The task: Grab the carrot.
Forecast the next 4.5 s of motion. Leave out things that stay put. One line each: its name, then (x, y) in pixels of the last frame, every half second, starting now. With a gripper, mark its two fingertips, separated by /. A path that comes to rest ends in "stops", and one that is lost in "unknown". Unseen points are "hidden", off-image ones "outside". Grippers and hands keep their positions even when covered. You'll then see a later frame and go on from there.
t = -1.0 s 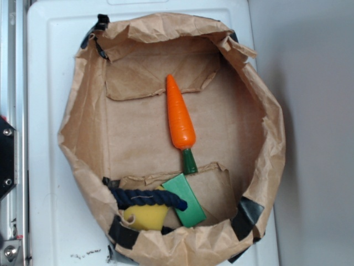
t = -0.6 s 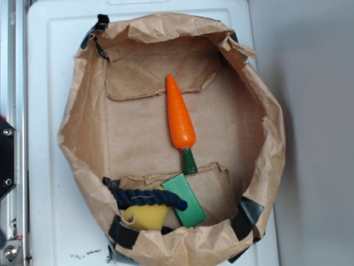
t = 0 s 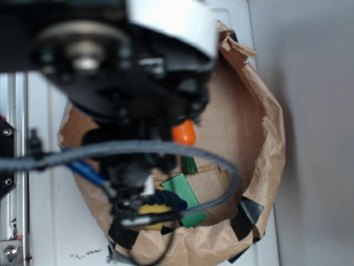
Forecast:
orange toy carrot: (181, 124) (181, 124) (181, 124) (181, 124) (181, 124) (181, 124) (181, 124) (182, 126) (181, 127) (193, 115)
robot's right gripper: (137, 120)/(141, 204) (137, 120)/(142, 204) (198, 131)/(184, 202) (211, 132)/(179, 182) (207, 113)/(177, 155) (207, 113)/(178, 156) (195, 127)/(161, 162) (196, 128)/(170, 157) (193, 131)/(170, 160) (202, 119)/(178, 154)

